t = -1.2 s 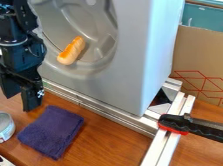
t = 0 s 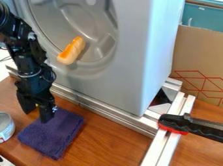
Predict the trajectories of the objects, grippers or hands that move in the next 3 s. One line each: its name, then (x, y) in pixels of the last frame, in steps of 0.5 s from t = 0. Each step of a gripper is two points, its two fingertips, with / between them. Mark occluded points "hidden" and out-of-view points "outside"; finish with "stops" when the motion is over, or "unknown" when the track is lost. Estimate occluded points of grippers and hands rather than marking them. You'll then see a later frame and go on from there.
purple folded towel: (51, 132) (56, 135) (61, 139) (76, 148) (90, 156) stops
black robot gripper: (29, 112)/(45, 121) (37, 119)/(55, 128) (46, 126)/(65, 135) (61, 138)/(81, 148) (69, 147)/(92, 158) (43, 135)/(66, 148) (6, 116)/(26, 132)

